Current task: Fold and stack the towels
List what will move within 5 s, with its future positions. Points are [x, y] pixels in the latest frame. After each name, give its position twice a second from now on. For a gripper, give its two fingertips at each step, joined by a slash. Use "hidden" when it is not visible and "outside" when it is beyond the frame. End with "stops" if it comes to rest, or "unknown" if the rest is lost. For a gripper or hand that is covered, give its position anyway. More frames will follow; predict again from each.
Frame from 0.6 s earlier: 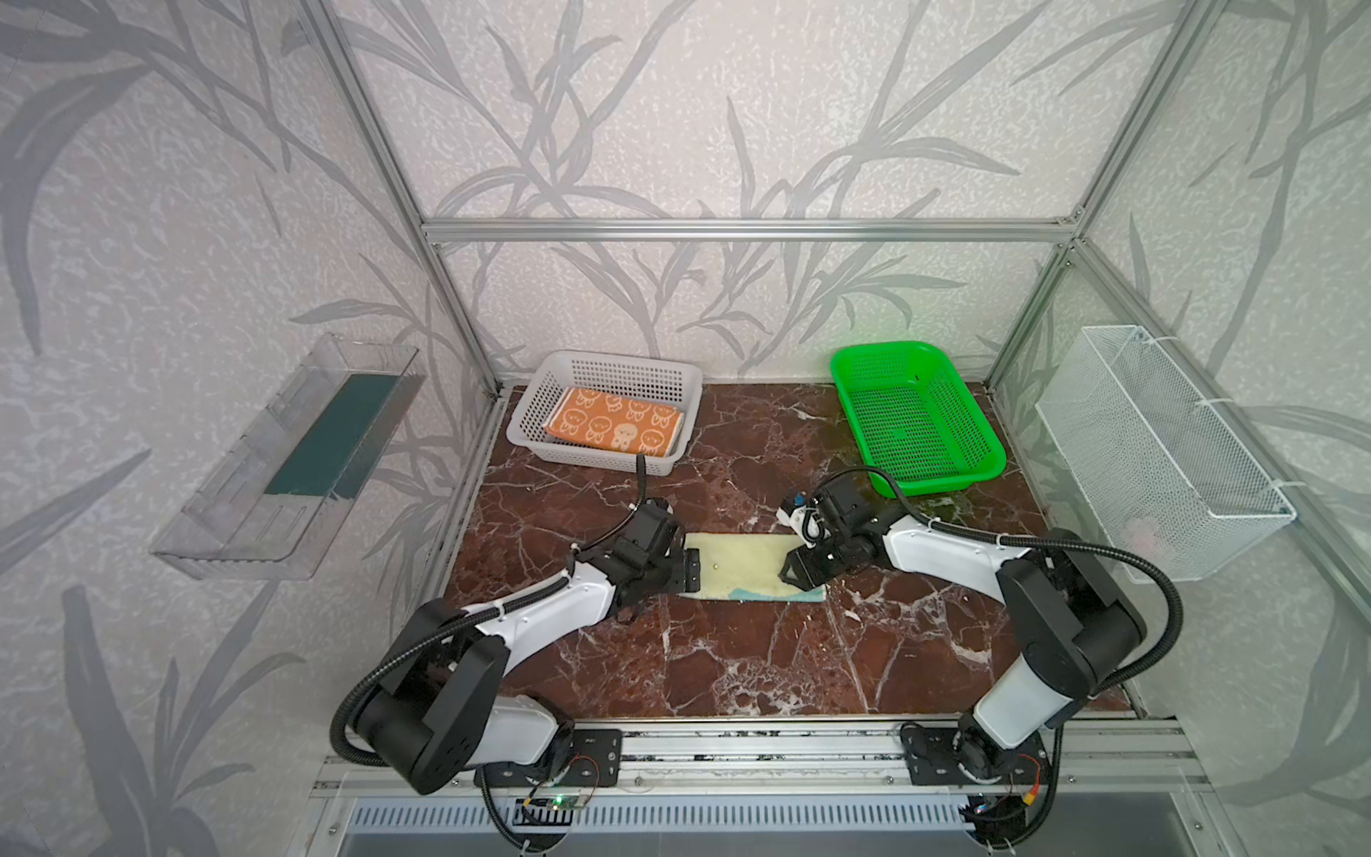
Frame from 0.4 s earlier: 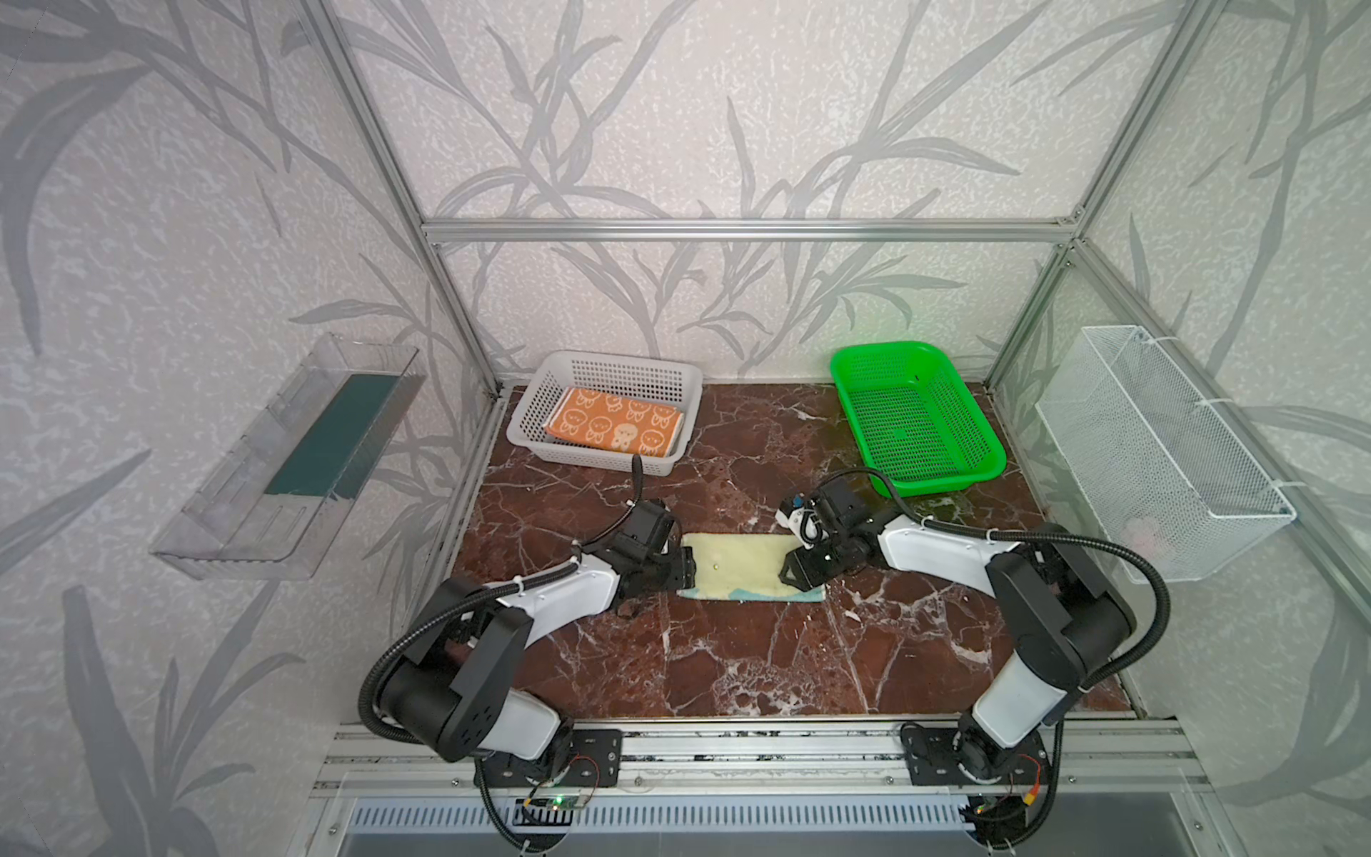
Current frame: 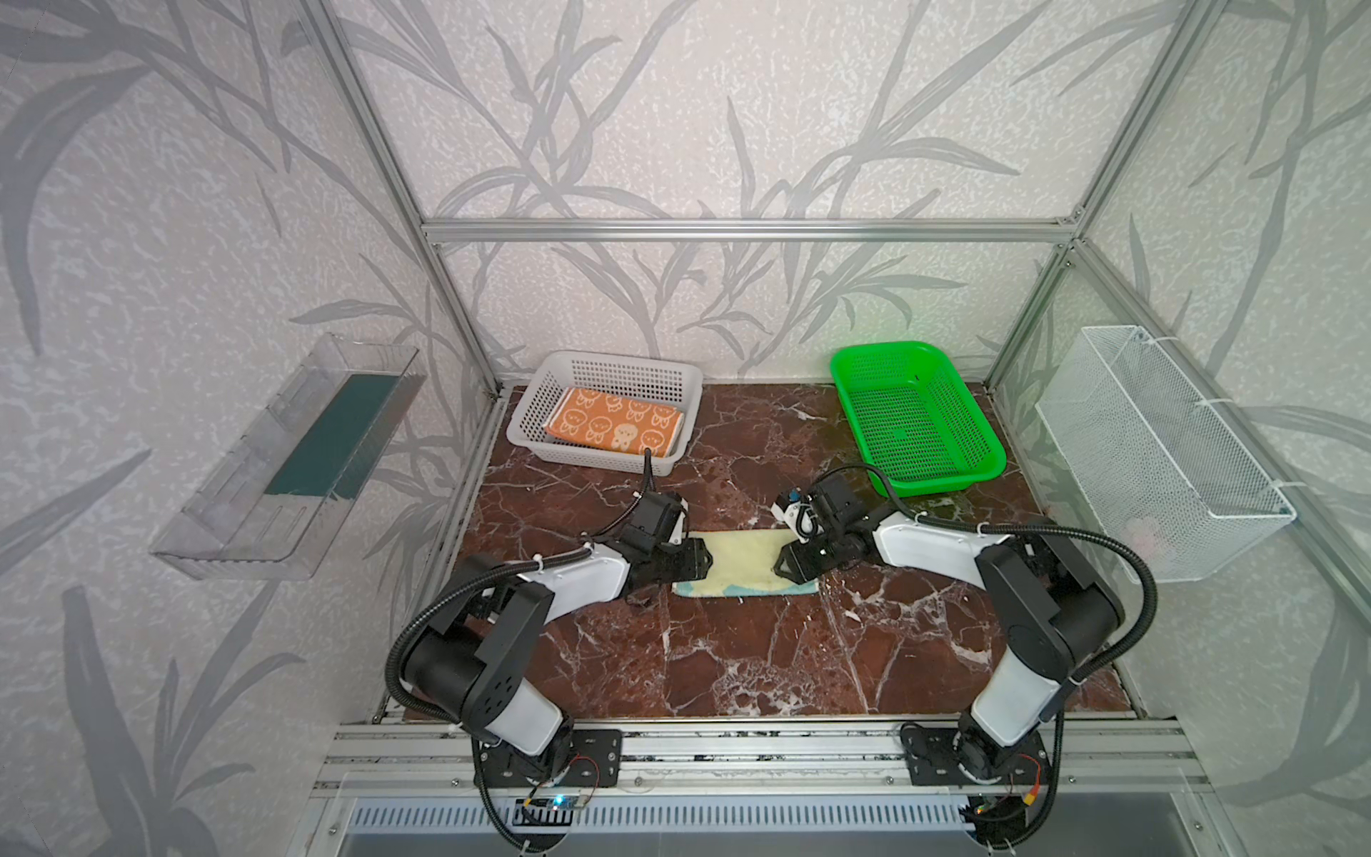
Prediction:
folded yellow towel: [745, 563] [749, 544] [752, 525] [726, 482] [698, 442] [670, 418] [654, 420] [639, 422] [631, 424] [622, 421] [619, 420]
robot's left gripper: [688, 566]/[712, 563] [707, 566]/[709, 566] [717, 498]/[718, 498] [703, 441]/[704, 442] [677, 407]/[678, 407] [622, 383]/[623, 383] [607, 387]/[608, 387] [596, 389]/[599, 390] [571, 389]/[603, 405] [565, 399]/[611, 416] [579, 441]/[633, 451]
robot's right gripper: [776, 572]/[790, 565] [773, 570]/[787, 563] [785, 547]/[825, 528] [791, 556]/[831, 537] [782, 568]/[821, 548] [772, 573]/[810, 552] [753, 574]/[789, 551] [743, 578]/[780, 553] [740, 581]/[777, 555] [757, 567]/[797, 540] [823, 542]/[872, 521]

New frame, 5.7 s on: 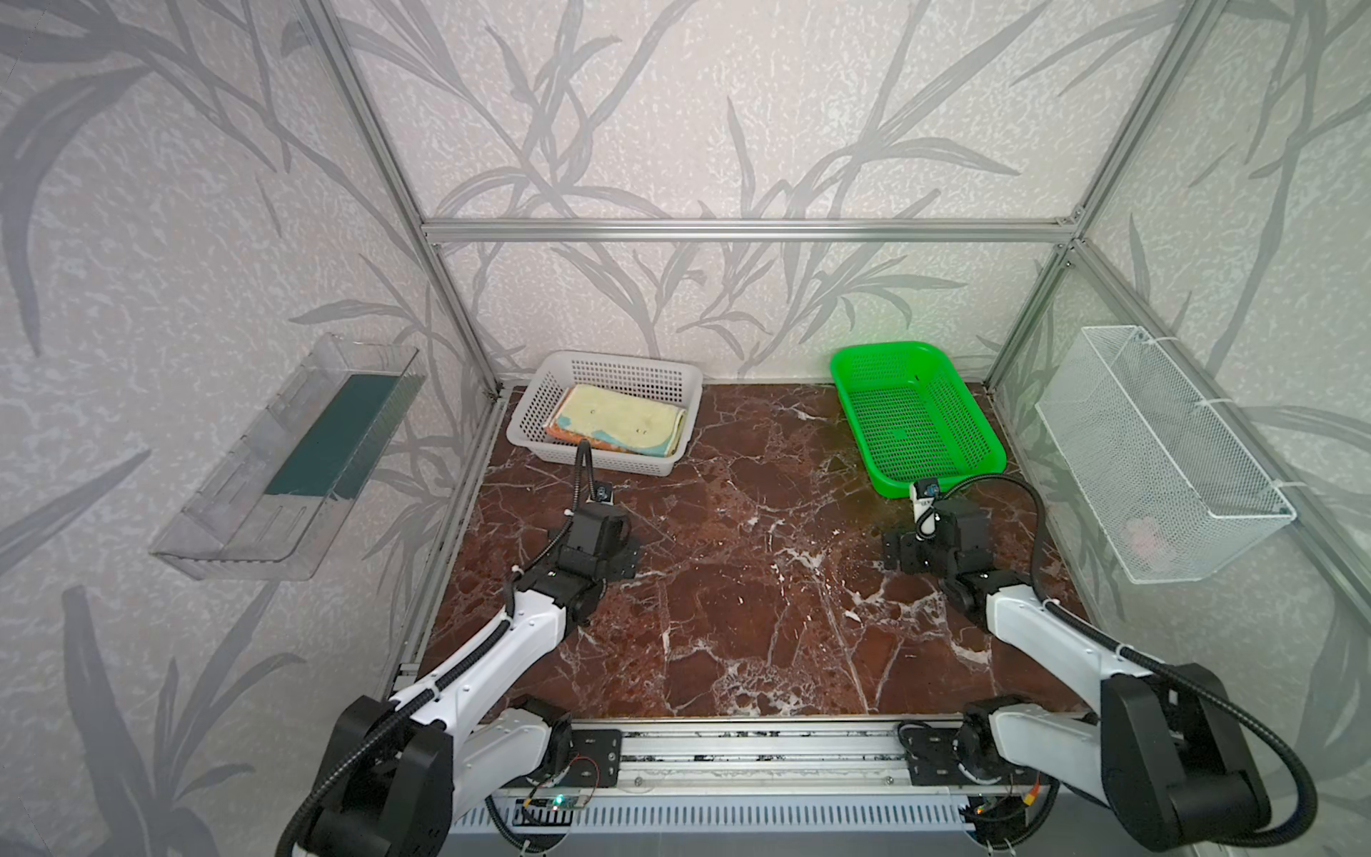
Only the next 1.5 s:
robot's left gripper: [568, 535]/[623, 541] [554, 518]/[609, 518] [540, 510]/[593, 504] [529, 504]/[581, 493]
robot's right gripper: [885, 534]/[937, 528] [871, 504]/[921, 494] stops

